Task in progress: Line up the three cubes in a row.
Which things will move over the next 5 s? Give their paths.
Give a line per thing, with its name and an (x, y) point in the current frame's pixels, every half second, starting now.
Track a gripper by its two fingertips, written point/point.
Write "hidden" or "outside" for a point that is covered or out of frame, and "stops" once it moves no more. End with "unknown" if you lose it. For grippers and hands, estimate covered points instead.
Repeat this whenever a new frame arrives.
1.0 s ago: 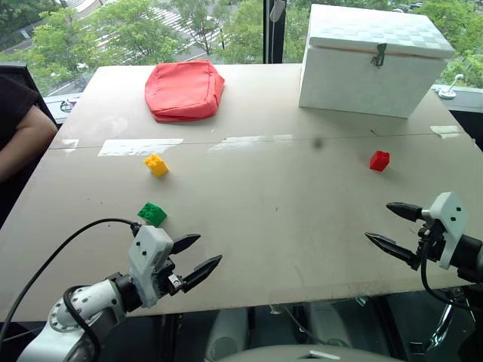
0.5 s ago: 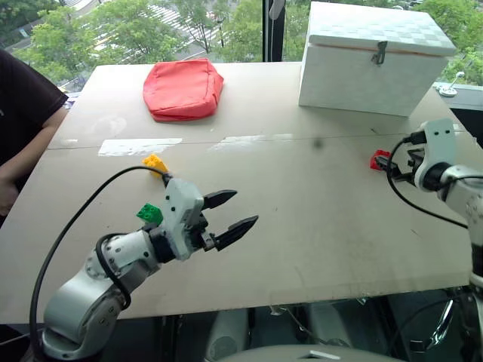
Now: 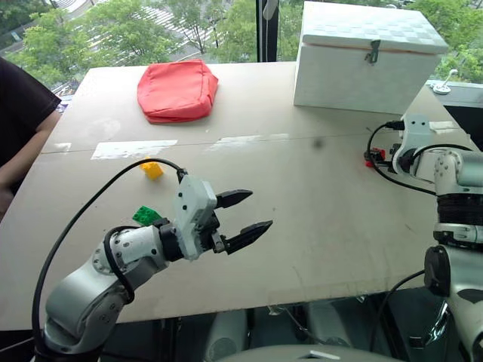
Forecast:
red cube: (374, 158) (371, 151) (298, 180) (290, 187) (290, 186) (291, 187) (294, 187) (293, 188) (295, 187) stops
green cube: (147, 218) (145, 220) (138, 223) (141, 223) (141, 223) (142, 221) (153, 208) (222, 191) (245, 189) (250, 189) (251, 188)
yellow cube: (151, 168) (148, 169) (140, 172) (141, 172) (142, 171) (144, 171) (148, 169) hidden (147, 168) (149, 167) (153, 166)
left gripper: (253, 192)/(272, 221) (250, 195)/(270, 220) (213, 223)/(232, 250) (196, 224)/(217, 249) (169, 212)/(194, 228) (134, 206)/(159, 220) (149, 200)/(161, 211) (222, 184)/(226, 197) (246, 181)/(248, 194) (241, 179)/(245, 195) (227, 175)/(234, 196)
right gripper: (374, 152)/(365, 156) (371, 149)/(362, 155) (296, 172)/(295, 189) (285, 174)/(287, 196) (278, 163)/(283, 195) (287, 180)/(289, 227) (295, 184)/(293, 233) (338, 186)/(323, 225) (353, 190)/(333, 225) (350, 192)/(330, 228) (342, 193)/(324, 229)

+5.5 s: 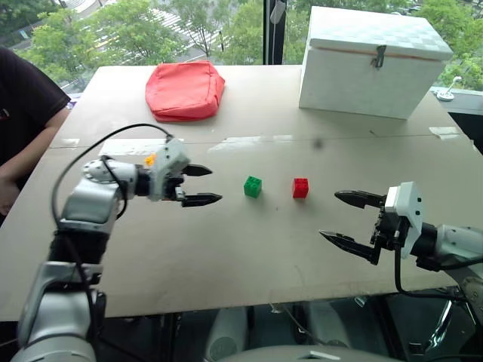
yellow cube: (156, 164) hidden (154, 165) (154, 165) (152, 166) hidden (156, 165) (174, 170) (206, 180) (209, 185) (207, 189)
left gripper: (213, 172)/(223, 197) (240, 173)/(244, 193) (256, 179)/(257, 192) (255, 176)/(257, 196) (239, 167)/(245, 192) (175, 153)/(194, 171) (142, 160)/(163, 170) (174, 165)/(183, 177) (207, 172)/(212, 189) (210, 176)/(214, 195) (208, 175)/(210, 201)
right gripper: (334, 194)/(318, 231) (341, 197)/(324, 235) (349, 200)/(330, 239) (349, 200)/(330, 239) (348, 200)/(329, 238) (337, 195)/(321, 235) (329, 193)/(314, 234) (333, 194)/(317, 235) (334, 195)/(319, 237) (335, 198)/(320, 241) (338, 199)/(323, 242)

